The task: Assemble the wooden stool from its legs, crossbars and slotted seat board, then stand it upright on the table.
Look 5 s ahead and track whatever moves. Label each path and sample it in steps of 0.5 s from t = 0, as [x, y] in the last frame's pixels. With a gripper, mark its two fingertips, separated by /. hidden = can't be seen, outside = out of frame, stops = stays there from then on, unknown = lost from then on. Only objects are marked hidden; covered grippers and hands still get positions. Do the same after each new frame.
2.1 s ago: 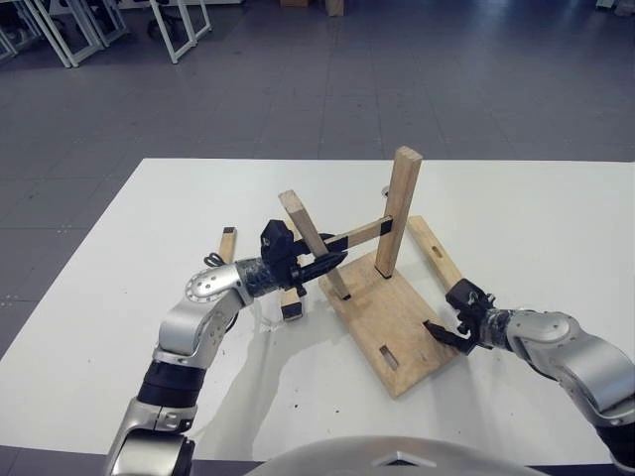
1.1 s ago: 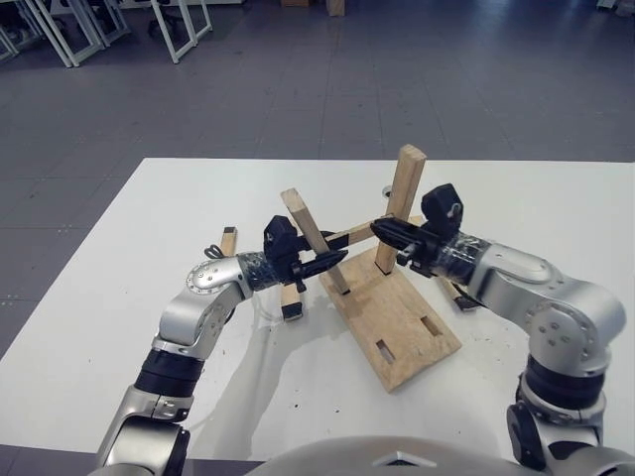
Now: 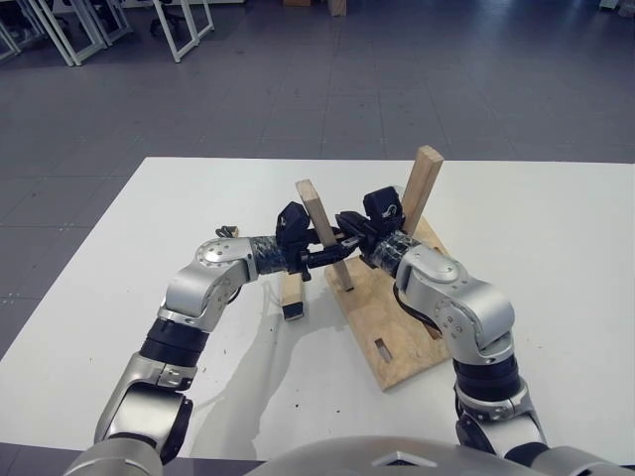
slotted wooden seat board: [390, 315] [390, 315] [376, 315] [374, 328] [376, 337] [372, 337] [372, 337] [373, 337] [374, 337] [372, 332] [374, 311]
wooden stool leg: [326, 237] [326, 238] [312, 237] [316, 239] [329, 241] [330, 239] [330, 239] [331, 239] [331, 240] [329, 236] [319, 224]
wooden stool leg: [412, 211] [412, 211] [398, 212] [411, 229] [431, 240] [431, 240] [431, 240] [431, 240] [431, 240] [427, 235] [409, 212]
short crossbar with black ends: [370, 231] [370, 231] [356, 231] [364, 243] [379, 250] [379, 250] [379, 250] [379, 250] [379, 250] [376, 245] [363, 226]
left gripper: [345, 231]/[356, 249] [346, 232]/[356, 250] [332, 232]/[341, 249] [340, 237]/[344, 257] [355, 241]/[355, 262] [347, 258]/[348, 291] [253, 137]/[284, 160] [300, 133]/[337, 147] [346, 129]/[391, 135] outside [210, 248]/[246, 245]
right gripper: [335, 215]/[344, 212] [459, 243]/[469, 241] [403, 209]/[412, 206] [400, 301]/[403, 294] [379, 346]/[381, 324] [377, 347]/[378, 325] [369, 334]/[373, 313] [369, 334]/[373, 313] [368, 333]/[373, 313] [367, 309]/[373, 292] [366, 260]/[380, 247]

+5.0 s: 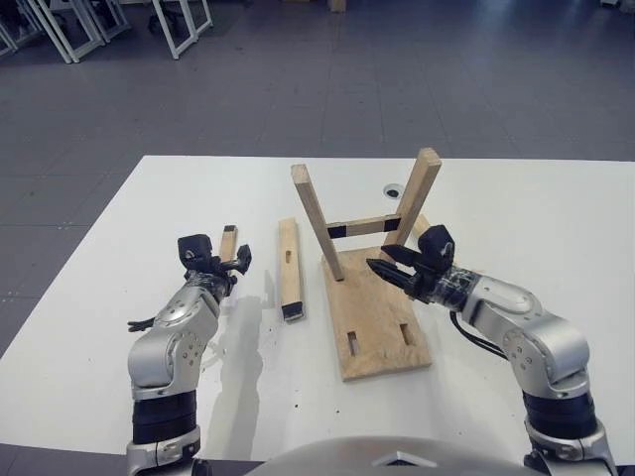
short crossbar with black ends: [224, 252] [224, 252] [264, 210] [303, 168] [342, 126] [353, 129] [371, 141] [416, 185] [453, 223] [466, 241] [494, 271]
wooden stool leg: [443, 261] [443, 261] [443, 261] [443, 261] [443, 261] [443, 261] [443, 260] [447, 258] [449, 258] [456, 272] [481, 305]
left gripper: [210, 248]/[246, 245] [203, 272]/[230, 272] [241, 235]/[267, 239] [278, 198]/[304, 206] [316, 161]/[340, 173] [322, 176]/[355, 191] [326, 194]/[365, 212] [322, 222]/[357, 238] [319, 244]/[351, 260] stops
right gripper: [366, 260]/[380, 247] [379, 266]/[396, 257] [364, 216]/[382, 209] [350, 166]/[369, 162] [335, 116]/[355, 114] [342, 107]/[361, 105] [357, 111]/[374, 109] [404, 164]/[419, 161] [445, 208]/[458, 206] [462, 224]/[475, 223] [491, 253]/[504, 252]

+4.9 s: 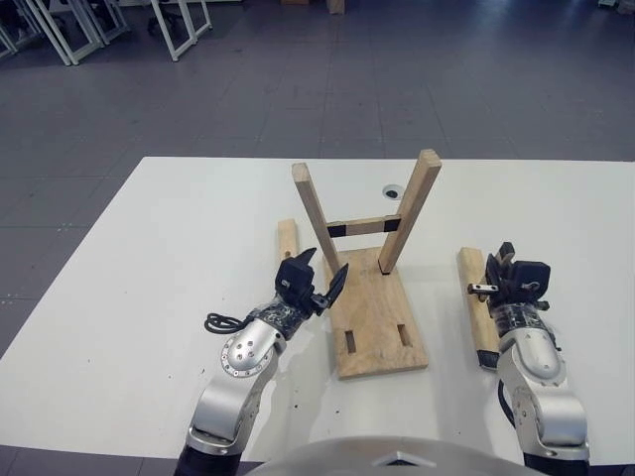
short crossbar with black ends: [493, 272] [496, 269] [498, 267] [498, 266] [498, 266] [499, 266] [503, 269] [495, 268] [497, 269] [557, 142] [473, 157]
wooden stool leg: [480, 306] [482, 301] [483, 297] [483, 297] [483, 297] [483, 297] [484, 297] [482, 297] [478, 296] [471, 166] [384, 193]
left gripper: [316, 248]/[348, 263] [316, 248]/[348, 264] [316, 249]/[347, 265] [315, 249]/[347, 265] [315, 249]/[347, 263] [317, 247]/[348, 262] [317, 248]/[349, 262] [319, 254]/[350, 268] [317, 251]/[349, 266] [327, 240]/[347, 247] [342, 230]/[356, 240]
right gripper: [490, 254]/[503, 253] [493, 251]/[506, 251] [494, 250]/[510, 250] [496, 237]/[530, 240] [541, 149]/[581, 155] [566, 61]/[615, 68] [561, 102]/[615, 111] [470, 327]/[509, 327] [472, 314]/[498, 310] [489, 236]/[514, 237] [425, 262]/[440, 249]

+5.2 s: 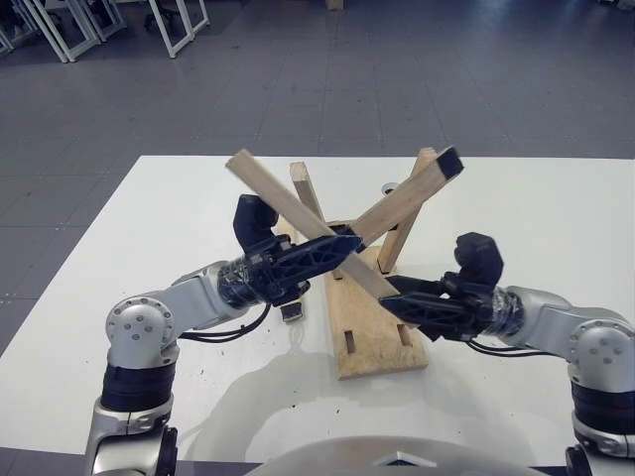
wooden stool leg: [319, 223] [319, 223] [319, 223] [319, 223] [319, 223] [323, 221] [331, 217] [339, 215] [337, 216] [334, 218] [329, 220]
wooden stool leg: [409, 212] [409, 212] [409, 212] [409, 212] [409, 212] [413, 213] [421, 214] [429, 217] [428, 215] [424, 212] [418, 208]
short crossbar with black ends: [363, 226] [363, 226] [363, 226] [363, 226] [363, 226] [367, 225] [375, 224] [383, 225] [382, 224] [378, 224] [373, 223]
short crossbar with black ends: [402, 201] [393, 215] [386, 233] [380, 254] [375, 275] [378, 300] [385, 323] [388, 324] [396, 324] [404, 323] [412, 320]
wooden stool leg: [327, 245] [329, 251] [326, 261] [319, 273] [313, 286] [316, 302] [322, 318] [321, 316] [329, 319] [340, 322] [350, 325]
left gripper: [348, 226]/[362, 240] [350, 234]/[364, 246] [348, 246]/[361, 260] [345, 261]/[357, 280] [343, 276]/[352, 300] [347, 293]/[353, 322] [356, 308]/[356, 341] [353, 310]/[353, 344] [335, 316]/[336, 360] [312, 308]/[321, 352] [285, 286]/[309, 316]
right gripper: [378, 300]/[386, 278] [372, 302]/[372, 281] [381, 309]/[382, 288] [400, 319]/[410, 297] [419, 329]/[437, 306] [425, 334]/[446, 309] [416, 327]/[436, 302] [386, 301]/[405, 273] [381, 306]/[399, 277] [403, 306]/[423, 277] [451, 310]/[475, 280]

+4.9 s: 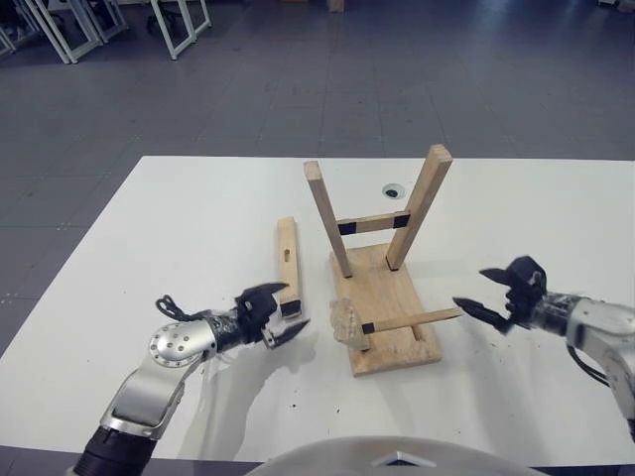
wooden stool leg: [329, 220] [329, 220] [332, 217] [344, 210] stops
wooden stool leg: [418, 208] [418, 208] [424, 212] [436, 219] stops
short crossbar with black ends: [373, 223] [373, 223] [377, 223] [389, 224] stops
short crossbar with black ends: [412, 320] [412, 320] [399, 321] [382, 322] stops
wooden stool leg: [350, 325] [350, 325] [332, 318] [315, 307] stops
wooden stool leg: [289, 269] [289, 268] [280, 265] [260, 261] [288, 99] [371, 133] [397, 150] [435, 161] [498, 247] [496, 315] [482, 325]
left gripper: [289, 285]/[311, 319] [270, 291]/[302, 301] [264, 289]/[288, 293] [244, 286]/[267, 289] [250, 201]/[268, 204] [307, 217]/[322, 227] [324, 225]/[336, 237] [322, 219]/[322, 231] [296, 217]/[300, 226] [292, 222]/[299, 230] [295, 225]/[303, 232]
right gripper: [452, 298]/[478, 271] [444, 357]/[460, 316] [428, 346]/[443, 307] [430, 324]/[446, 287] [412, 211]/[409, 198] [363, 150]/[360, 157] [356, 132]/[352, 144] [394, 148]/[393, 152] [449, 250]/[450, 233] [448, 326]/[449, 294] [434, 338]/[435, 304]

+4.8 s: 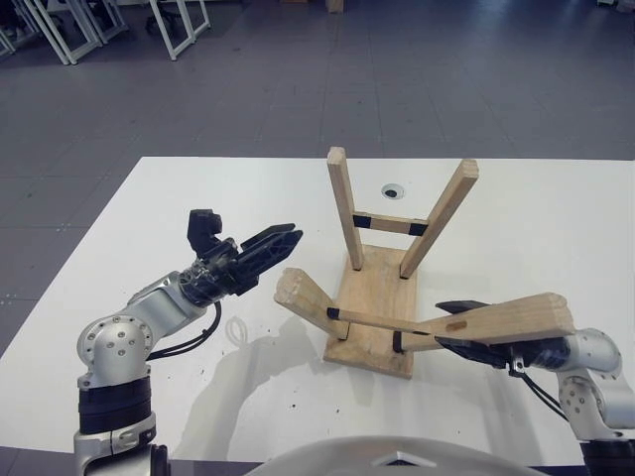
slotted wooden seat board: [375, 309] [377, 308] [376, 308] [372, 299] [374, 282] [381, 264] [380, 263] [376, 261] [374, 260] [373, 264] [361, 265]
wooden stool leg: [346, 210] [342, 211] [339, 211] [344, 202] [357, 186] [373, 170] [372, 169] [368, 168] [362, 168] [352, 172] [330, 177]
wooden stool leg: [438, 220] [434, 216] [431, 216] [431, 212] [438, 202] [448, 191] [446, 190] [442, 186] [438, 183] [431, 183] [409, 181]
short crossbar with black ends: [390, 224] [386, 223] [384, 223] [386, 216] [396, 202] [408, 188] [407, 187] [403, 184] [398, 182] [390, 185] [369, 186]
short crossbar with black ends: [379, 321] [385, 322] [384, 320] [374, 304] [369, 277] [369, 251] [367, 250] [365, 248] [368, 250] [372, 256] [364, 260]
wooden stool leg: [313, 304] [319, 309] [316, 309] [312, 289] [314, 257] [321, 226] [318, 225] [315, 225] [318, 228] [320, 237] [310, 245]
wooden stool leg: [481, 325] [484, 324] [466, 327] [445, 310] [427, 286] [417, 262] [414, 260] [411, 257] [416, 254] [423, 257] [417, 257]
left gripper: [296, 224]/[304, 232] [294, 226]/[303, 233] [298, 231]/[309, 238] [265, 194]/[281, 195] [274, 149]/[304, 150] [339, 127]/[385, 132] [370, 173]/[410, 178] [257, 129]/[298, 132] [175, 77]/[217, 77] [283, 223]/[307, 226] [261, 272]/[283, 279]
right gripper: [434, 337]/[435, 304] [435, 339]/[435, 304] [416, 344]/[416, 310] [398, 326]/[401, 296] [384, 298]/[392, 273] [378, 270]/[390, 248] [376, 268]/[388, 246] [375, 267]/[386, 245] [379, 268]/[386, 245] [386, 274]/[390, 250] [380, 276]/[382, 251]

